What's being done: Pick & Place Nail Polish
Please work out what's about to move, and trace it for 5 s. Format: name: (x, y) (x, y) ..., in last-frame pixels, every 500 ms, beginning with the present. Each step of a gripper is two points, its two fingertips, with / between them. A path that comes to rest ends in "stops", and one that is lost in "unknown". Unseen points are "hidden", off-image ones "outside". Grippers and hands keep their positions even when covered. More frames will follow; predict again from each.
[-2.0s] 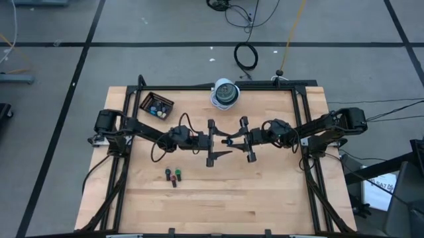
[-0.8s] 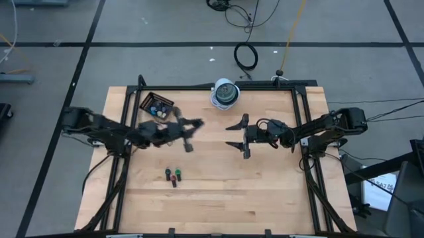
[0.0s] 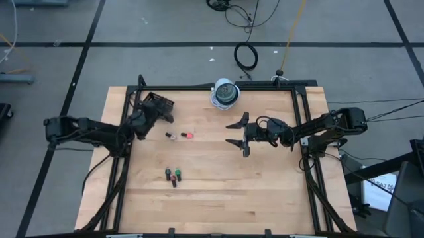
robot's left gripper: (166, 97)/(167, 98) (158, 98)/(159, 98) stops
robot's right gripper: (225, 139)/(225, 127) (225, 139)/(225, 127) (225, 139)/(225, 127) (225, 139)/(225, 127) (225, 139)/(225, 127) (221, 140)/(222, 129) (197, 141)/(198, 131) (190, 137)/(191, 128) (191, 143)/(191, 135) stops

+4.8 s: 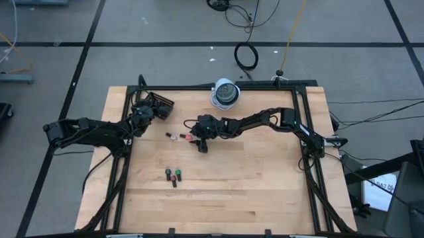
pink nail polish bottle: (185, 137) (185, 137) (185, 135) (186, 132) (187, 132) hidden hidden hidden hidden (205, 135) (199, 159)
robot's left gripper: (156, 100)/(159, 100) (156, 100)/(159, 100) (156, 101)/(159, 101) (172, 111)/(175, 114) (184, 120)/(188, 130) (192, 125)/(193, 134) (191, 125)/(191, 134) (186, 127)/(187, 136) (187, 130)/(187, 131) (205, 129)/(205, 131) (199, 166)/(198, 166)
robot's right gripper: (189, 142)/(189, 133) (189, 140)/(189, 135) (190, 139)/(190, 137) (192, 140)/(192, 137) (207, 139)/(207, 135) (226, 142)/(225, 138) (232, 143)/(232, 139) stops

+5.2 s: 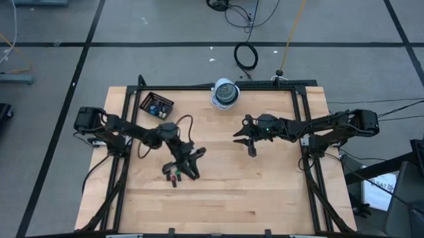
pink nail polish bottle: (195, 176) (194, 184) (195, 165) (175, 137) hidden hidden hidden hidden hidden hidden hidden
robot's left gripper: (197, 179)/(196, 179) (195, 187)/(193, 188) (197, 168)/(195, 169) (177, 137)/(177, 139) (159, 102)/(161, 102) (153, 96)/(155, 97) (155, 96)/(159, 97) (157, 97)/(164, 99) (179, 122)/(181, 127) (178, 123)/(181, 129) (171, 125)/(173, 133)

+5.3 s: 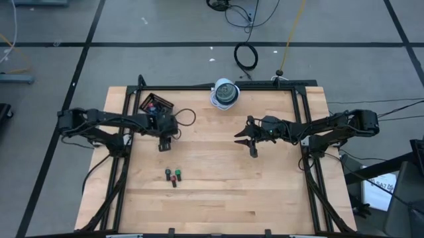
robot's left gripper: (170, 130)/(171, 138) (172, 130)/(172, 137) (172, 134)/(174, 141) (173, 141)/(175, 149) (175, 139)/(176, 147) (180, 129)/(179, 138) (182, 130)/(181, 138) (185, 133)/(186, 141) (183, 135)/(184, 142) (182, 137)/(184, 144) (181, 137)/(183, 145)

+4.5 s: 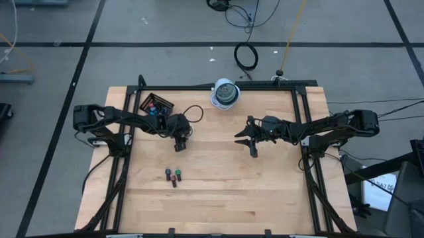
white nail polish bottle: hidden hidden hidden hidden hidden hidden hidden (197, 146) (186, 184) (184, 183) (188, 157)
robot's left gripper: (182, 137)/(184, 144) (181, 137)/(183, 145) (180, 138)/(182, 145) (179, 138)/(181, 145) (179, 138)/(181, 145) (179, 139)/(181, 143) (183, 138)/(184, 141) (198, 146)/(198, 150) (198, 177)/(196, 181) (177, 207)/(172, 211) (196, 179)/(194, 184)

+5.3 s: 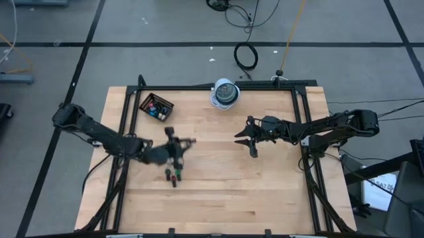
white nail polish bottle: (191, 141) hidden hidden hidden hidden (159, 108) stops
dark teal nail polish bottle: (168, 175) (168, 175) (168, 175) (168, 175) (168, 175) (168, 175) (168, 175) (172, 178) (178, 182) stops
dark red nail polish bottle: (174, 181) (174, 181) (174, 181) (174, 181) (174, 181) (174, 181) (174, 181) (177, 185) (183, 189) stops
green nail polish bottle: (178, 175) (178, 175) (178, 175) (178, 175) (178, 175) (178, 175) (178, 175) (180, 175) (187, 174) stops
robot's left gripper: (192, 141)/(193, 146) (177, 102)/(179, 105) (159, 101)/(162, 102) (157, 103)/(162, 105) (156, 103)/(163, 105) (178, 123)/(180, 129) (173, 166)/(172, 174) (164, 165)/(166, 173) (174, 168)/(175, 176) (180, 157)/(182, 165) (181, 161)/(183, 168)
robot's right gripper: (234, 141)/(234, 137) (234, 143)/(233, 139) (233, 142)/(233, 138) (233, 142)/(233, 138) (233, 142)/(233, 138) (233, 142)/(233, 138) (233, 142)/(233, 138) (233, 142)/(233, 138) (232, 151)/(231, 147) (208, 172)/(207, 167) (201, 177)/(200, 170)

